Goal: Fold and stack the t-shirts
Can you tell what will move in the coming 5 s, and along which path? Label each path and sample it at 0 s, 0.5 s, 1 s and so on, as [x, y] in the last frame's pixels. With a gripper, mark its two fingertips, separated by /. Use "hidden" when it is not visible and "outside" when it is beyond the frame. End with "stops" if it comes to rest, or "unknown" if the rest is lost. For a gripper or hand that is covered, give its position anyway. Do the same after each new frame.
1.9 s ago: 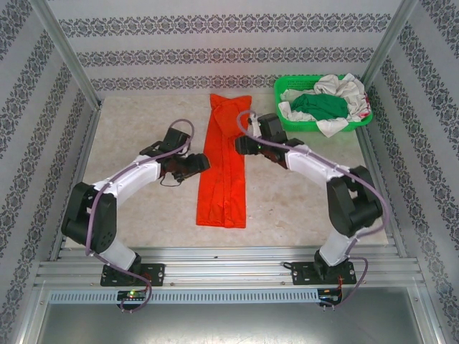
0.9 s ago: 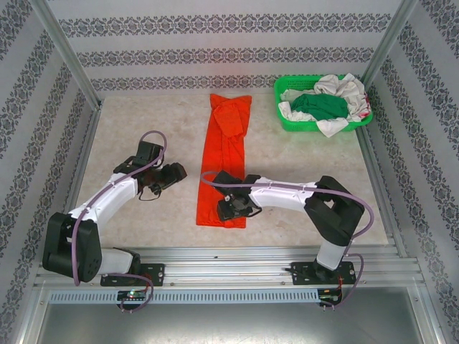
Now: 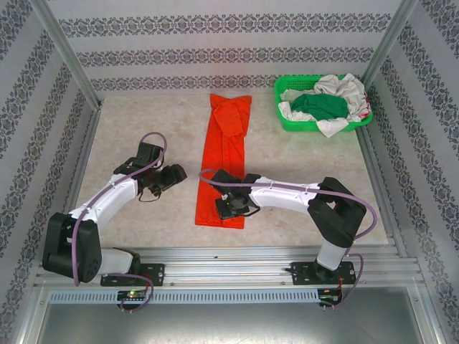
robot's left gripper: [168, 186]/[183, 177] [169, 188]/[184, 179] [170, 188]/[185, 179] [170, 189]/[184, 180] [170, 189]/[184, 180] [170, 189]/[184, 180] [170, 189]/[184, 180] [170, 188]/[185, 180] [174, 185]/[188, 176] [182, 175]/[196, 166] [176, 163]/[193, 158]
robot's right gripper: [224, 215]/[225, 214] [211, 215]/[224, 213] [213, 213]/[227, 212] [201, 204]/[214, 203] [212, 209]/[228, 199] [212, 221]/[224, 205] [216, 229]/[219, 217] [217, 223]/[217, 223] [222, 221]/[222, 221] [222, 217]/[222, 217] [224, 214]/[224, 214]

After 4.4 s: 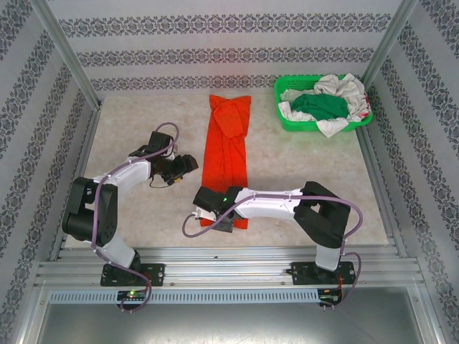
orange t-shirt: [226, 164] [226, 162] [227, 157] [227, 149] [227, 141] [227, 139] stops
robot's left gripper: [182, 176]/[195, 168] [178, 166]/[194, 160] [166, 162]/[188, 162] [165, 165]/[187, 175] [170, 164]/[191, 177] [172, 164]/[192, 178] [172, 165]/[192, 178] [172, 166]/[192, 179] [179, 165]/[199, 176] [199, 152]/[215, 151] [210, 162]/[216, 161]
robot's right gripper: [223, 218]/[223, 218] [223, 214]/[223, 214] [229, 200]/[229, 200] [227, 166]/[227, 166] [227, 144]/[227, 144] [225, 139]/[225, 139] [229, 139]/[229, 139] [226, 134]/[226, 134] [225, 136]/[232, 124] [241, 140]/[251, 139] [233, 148]/[237, 149]

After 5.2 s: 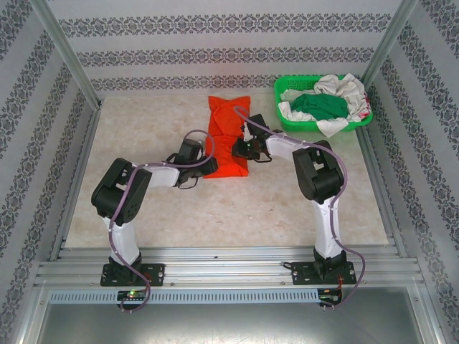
orange t-shirt: [227, 138] [227, 155] [227, 155] [227, 156] [226, 157] [225, 157] [224, 157] [224, 157] [224, 157] [225, 159] [231, 166]
robot's left gripper: [209, 167]/[215, 165] [204, 187]/[211, 185] [211, 170]/[219, 168] [212, 178]/[219, 175] [210, 178]/[221, 174] [214, 163]/[222, 160] [198, 159]/[212, 153] [153, 169]/[178, 171] [150, 180]/[175, 182] [151, 180]/[176, 182] [163, 174]/[186, 179]
robot's right gripper: [234, 154]/[237, 155] [233, 171]/[239, 171] [226, 149]/[232, 150] [238, 157]/[244, 158] [243, 147]/[254, 147] [242, 168]/[254, 162] [223, 193]/[229, 177] [219, 197]/[220, 182] [218, 203]/[218, 190] [218, 194]/[218, 194] [233, 207]/[233, 207]

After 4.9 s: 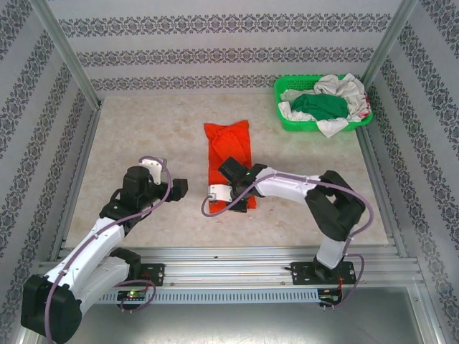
orange t-shirt: [230, 166] [235, 167] [239, 168] [240, 166] [237, 161] [237, 156] [239, 148] stops
robot's left gripper: [161, 176]/[184, 180] [168, 171]/[190, 181] [171, 168]/[192, 181] [172, 167]/[193, 180] [174, 167]/[194, 181] [177, 168]/[197, 181] [181, 169]/[200, 182] [182, 169]/[202, 182] [183, 169]/[202, 182] [183, 170]/[202, 181] [195, 145]/[217, 149]
robot's right gripper: [229, 205]/[229, 205] [241, 212]/[241, 212] [243, 176]/[243, 176] [236, 151]/[236, 150] [232, 148]/[232, 148] [232, 138]/[232, 136] [236, 129]/[237, 127] [241, 133]/[242, 131] [244, 134]/[246, 131] [244, 132]/[254, 122] [250, 135]/[266, 131]

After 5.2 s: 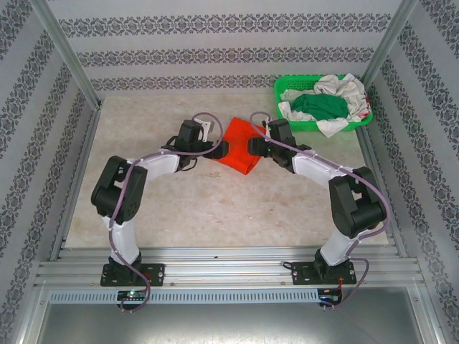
orange t-shirt: [240, 146] [238, 151] [235, 157] [232, 165] [231, 168] [231, 169] stops
robot's left gripper: [205, 142]/[225, 146] [224, 150]/[242, 156] [220, 170]/[238, 172] [216, 166]/[235, 167] [201, 161]/[222, 159] [210, 157]/[222, 154] [218, 158]/[219, 157] [205, 158]/[221, 154] [216, 157]/[222, 156] [209, 158]/[224, 153] [191, 159]/[212, 156]
robot's right gripper: [251, 144]/[267, 144] [252, 147]/[266, 152] [248, 146]/[259, 150] [237, 152]/[245, 153] [238, 145]/[251, 147] [236, 148]/[246, 149] [238, 149]/[240, 150] [238, 147]/[251, 149] [235, 153]/[246, 156] [238, 152]/[250, 156] [239, 158]/[250, 161]

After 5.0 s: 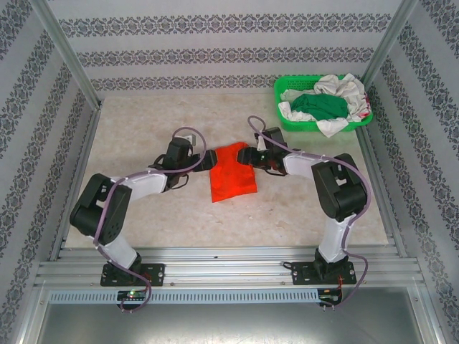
orange t-shirt: [232, 172] [219, 173] [197, 178] [197, 178] [196, 178] [174, 176] [134, 174] [109, 171] [98, 168] stops
robot's left gripper: [192, 159]/[213, 156] [182, 158]/[204, 155] [177, 166]/[201, 165] [201, 166]/[225, 170] [208, 177]/[216, 178] [180, 173]/[187, 175] [139, 171]/[147, 173] [107, 171]/[116, 173] [104, 166]/[116, 166] [118, 163]/[144, 160] [125, 176]/[150, 173]
robot's right gripper: [239, 158]/[251, 161] [225, 164]/[230, 167] [227, 155]/[240, 161] [249, 178]/[265, 181] [250, 185]/[267, 186] [229, 186]/[245, 182] [218, 184]/[233, 177] [216, 188]/[231, 181] [215, 185]/[230, 178] [232, 164]/[253, 158] [298, 148]/[323, 152]

